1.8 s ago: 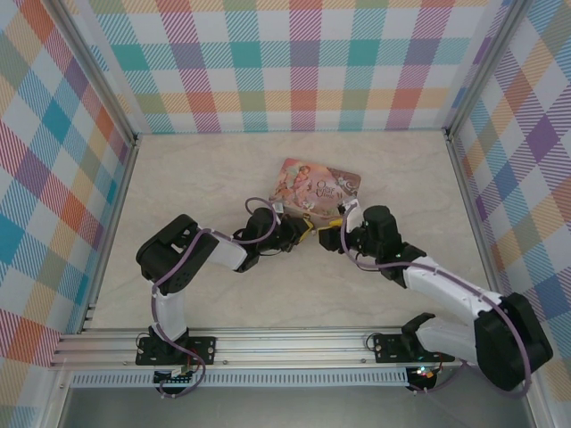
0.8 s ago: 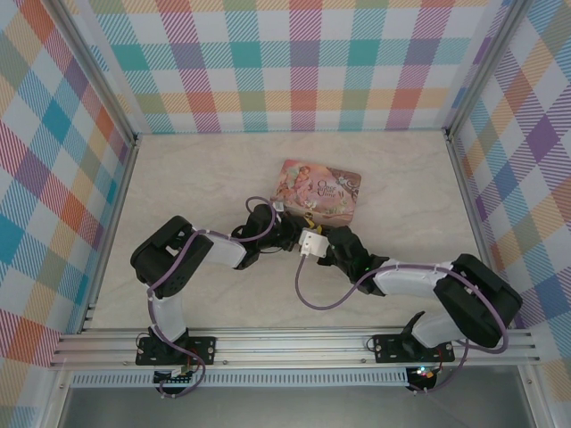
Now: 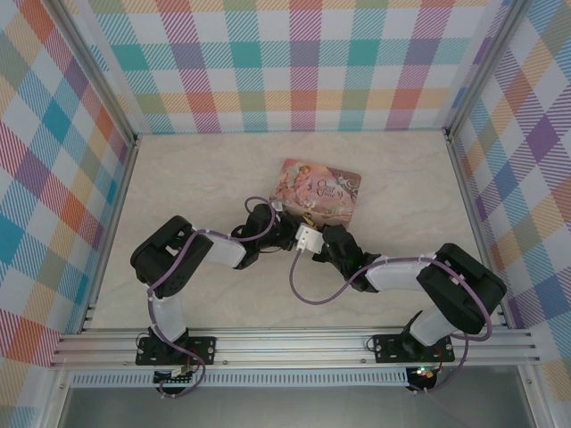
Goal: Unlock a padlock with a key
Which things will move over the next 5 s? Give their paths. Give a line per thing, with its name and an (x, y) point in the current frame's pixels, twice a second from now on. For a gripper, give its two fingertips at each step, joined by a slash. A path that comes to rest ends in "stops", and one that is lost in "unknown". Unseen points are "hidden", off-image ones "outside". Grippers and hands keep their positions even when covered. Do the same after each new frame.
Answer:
small blue padlock: (310, 226) (309, 224) (310, 225) (310, 226) (310, 226) (310, 227) (309, 227) (309, 227) (312, 230) (319, 237) (319, 237)
small silver key: hidden hidden hidden (314, 233) (314, 233) (311, 235) (311, 235) (311, 235) (313, 238) (316, 245) (316, 245)
robot's left gripper: (312, 224)/(313, 223) (313, 223)/(313, 222) (313, 224)/(314, 223) (314, 226)/(314, 225) (313, 228)/(313, 227) (302, 236)/(312, 226) (262, 209)/(279, 196) (267, 180)/(289, 172) (279, 191)/(298, 184) (275, 219)/(295, 210) (260, 193)/(282, 186)
robot's right gripper: (318, 226)/(318, 226) (318, 224)/(319, 224) (317, 227)/(317, 226) (316, 230)/(321, 228) (330, 225)/(347, 219) (335, 218)/(354, 214) (343, 210)/(368, 212) (346, 193)/(369, 202) (336, 190)/(357, 199) (327, 182)/(349, 187) (349, 194)/(372, 198)

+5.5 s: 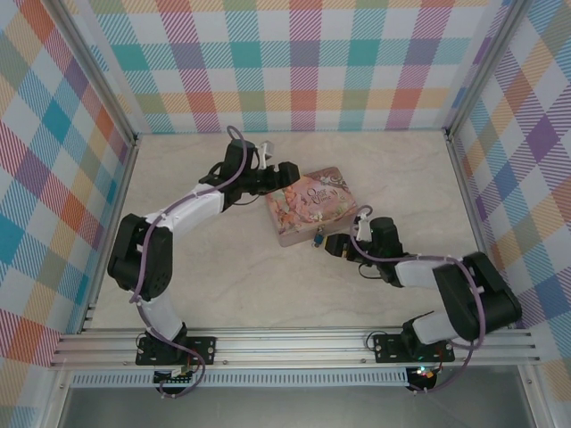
pink illustrated tin box: (312, 205) (312, 205) (312, 204) (314, 203) (317, 201) (320, 198) (321, 196) stops
small blue padlock: (319, 237) (319, 237) (319, 236) (323, 234) (327, 230) (331, 226) (335, 222) (337, 219) (338, 217) (338, 216) (343, 210)
small silver key: (316, 245) (316, 245) (314, 244) (317, 241) (322, 238) (326, 234) (330, 231) (332, 228) (334, 225) (334, 224) (338, 217)
robot's left gripper: (284, 179)/(301, 174) (288, 176)/(304, 170) (287, 177)/(304, 172) (290, 187)/(306, 183) (301, 199)/(319, 198) (300, 204)/(317, 203) stops
robot's right gripper: (326, 239)/(340, 241) (318, 235)/(327, 235) (321, 237)/(323, 237) (326, 234)/(327, 234) (330, 230)/(331, 231) (335, 226)/(336, 227) (340, 222)/(341, 223) (342, 218)/(343, 219) (344, 215)/(345, 216) (344, 215)/(345, 216) (348, 208)/(349, 209)

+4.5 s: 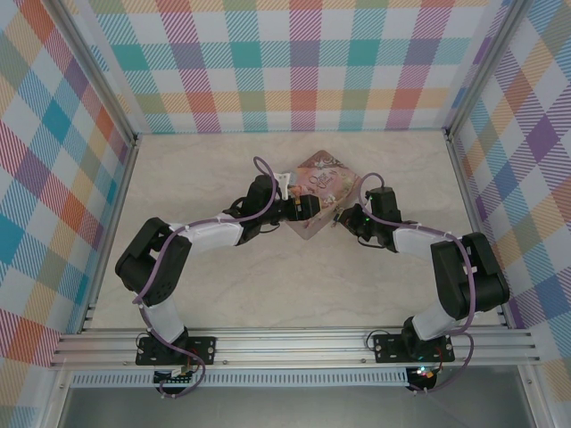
pink illustrated tin box: (321, 193) (320, 193) (315, 197) (304, 199) (299, 197) stops
small blue padlock: (338, 216) (343, 210) (347, 212) (351, 226) (327, 258) (319, 267) stops
small silver key: (334, 224) (338, 217) (343, 219) (348, 236) (326, 268) (318, 276) stops
robot's left gripper: (303, 203)/(320, 204) (302, 204)/(319, 204) (291, 204)/(309, 202) (272, 194)/(290, 190) (260, 183)/(283, 179) (234, 185)/(260, 183) (227, 192)/(254, 189) (201, 198)/(230, 193) (171, 223)/(199, 211) (164, 227)/(192, 215) (166, 223)/(195, 213)
robot's right gripper: (344, 215)/(345, 216) (348, 208)/(349, 209) (355, 207)/(356, 208) (357, 227)/(359, 227) (332, 258)/(333, 258) (322, 266)/(324, 266) (323, 264)/(331, 266) (352, 226)/(378, 227) (392, 222)/(422, 229) (390, 206)/(420, 208) (382, 201)/(411, 201)

